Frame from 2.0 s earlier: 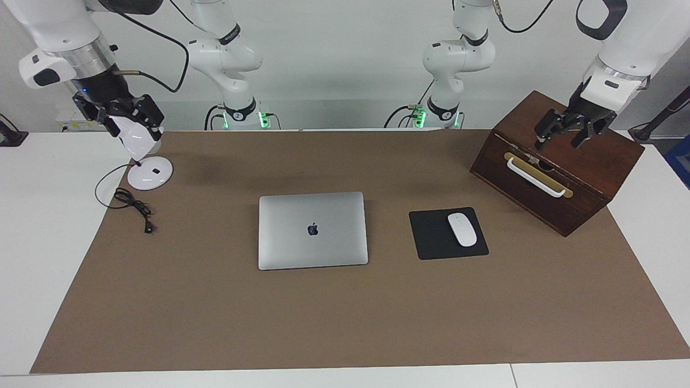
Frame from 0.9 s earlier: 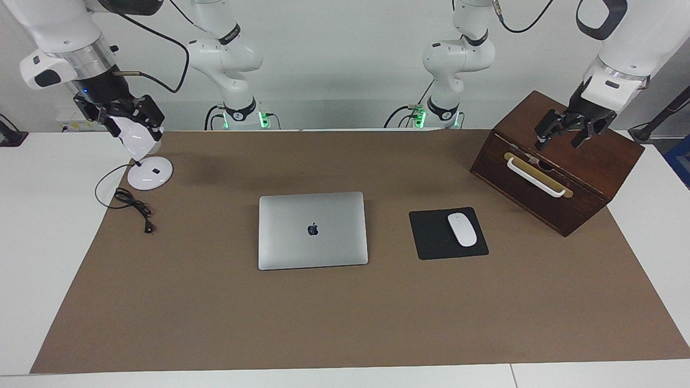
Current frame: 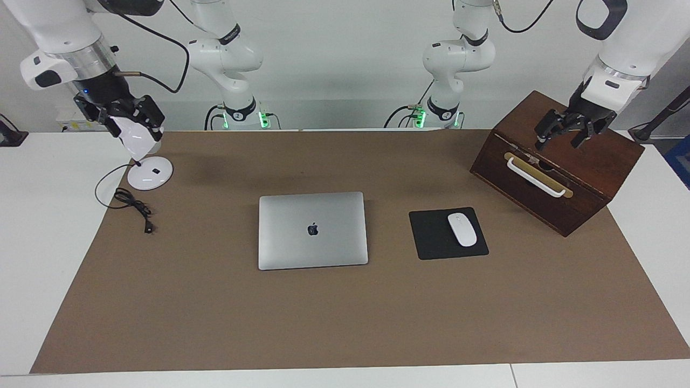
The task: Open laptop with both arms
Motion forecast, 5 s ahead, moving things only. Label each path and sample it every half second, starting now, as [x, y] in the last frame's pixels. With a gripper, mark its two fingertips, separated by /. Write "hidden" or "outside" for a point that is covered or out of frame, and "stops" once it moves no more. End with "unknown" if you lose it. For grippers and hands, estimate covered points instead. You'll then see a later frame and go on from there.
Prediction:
robot's left gripper: [542, 147]/[575, 144] [551, 150]/[560, 149] [553, 152]/[553, 152] [523, 171]/[524, 171] [487, 178]/[487, 178] [445, 179]/[446, 179] [418, 180]/[418, 180] [392, 188]/[392, 188] [377, 185]/[377, 185] [369, 188]/[369, 188] [365, 192]/[365, 192]
robot's right gripper: [119, 134]/[157, 138] [119, 134]/[157, 138] [119, 134]/[157, 138] [118, 134]/[156, 138] [112, 147]/[151, 152] [138, 190]/[171, 194] [174, 213]/[200, 215] [228, 213]/[249, 211] [255, 195]/[269, 188] [271, 185]/[283, 178] [283, 178]/[292, 172]

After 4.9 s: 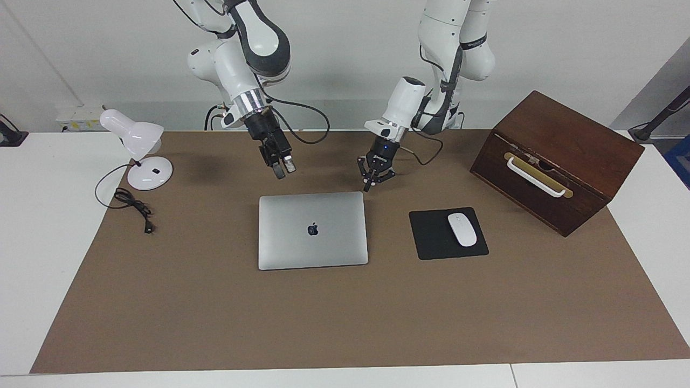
robot's left gripper: [366, 191]/[366, 191] [361, 200]/[361, 200] [359, 205]/[359, 205] [356, 210]/[357, 210] stops
robot's right gripper: [283, 178]/[293, 172] [292, 175]/[301, 173] [296, 180]/[307, 180] [295, 184]/[307, 187] [293, 186]/[305, 189] [289, 192]/[301, 196] [287, 196]/[299, 200] [289, 198]/[301, 201] [287, 205]/[301, 207] [283, 213]/[296, 213] [277, 217]/[290, 215]

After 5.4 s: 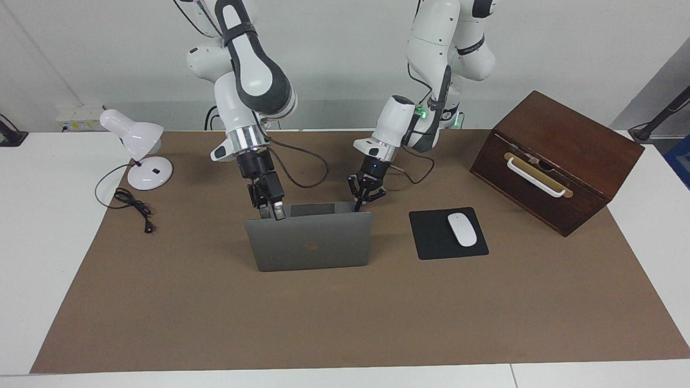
robot's left gripper: [357, 211]/[357, 211] [357, 211]/[357, 211] [357, 211]/[357, 211] [357, 211]/[357, 211] [357, 211]/[357, 211] [357, 211]/[358, 211] [358, 211]/[358, 211] [361, 213]/[361, 213] [361, 211]/[361, 211] [376, 205]/[376, 205] [404, 204]/[405, 204]
robot's right gripper: [269, 222]/[281, 219] [258, 231]/[270, 229] [251, 240]/[263, 237] [246, 245]/[258, 243] [255, 244]/[268, 241] [281, 235]/[298, 229] [304, 206]/[325, 188] [262, 194]/[292, 162] [180, 191]/[219, 155] [134, 148]/[181, 120] [125, 118]/[171, 100]

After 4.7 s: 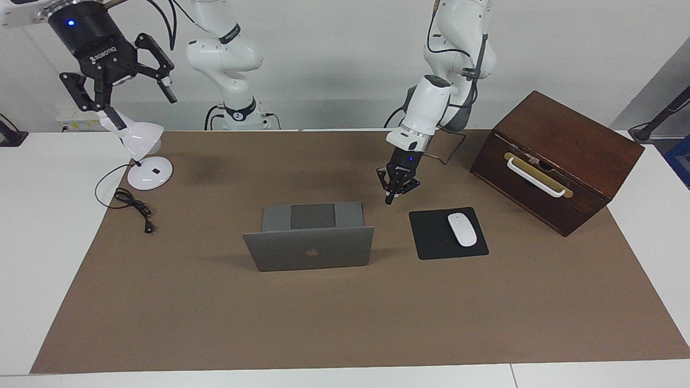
robot's left gripper: [387, 203]/[388, 204] [426, 196]/[427, 196] [484, 168]/[484, 168] [514, 158]/[525, 158] [518, 153]/[550, 154] [538, 137]/[573, 137] [544, 138]/[578, 138] stops
robot's right gripper: [125, 128]/[172, 104] [133, 109]/[175, 98] [142, 96]/[178, 97] [148, 105]/[182, 108] [145, 125]/[179, 129] [137, 139]/[172, 145] [135, 147]/[171, 155] [135, 152]/[170, 160] [134, 152]/[169, 160] [132, 148]/[168, 155] [129, 144]/[165, 151]

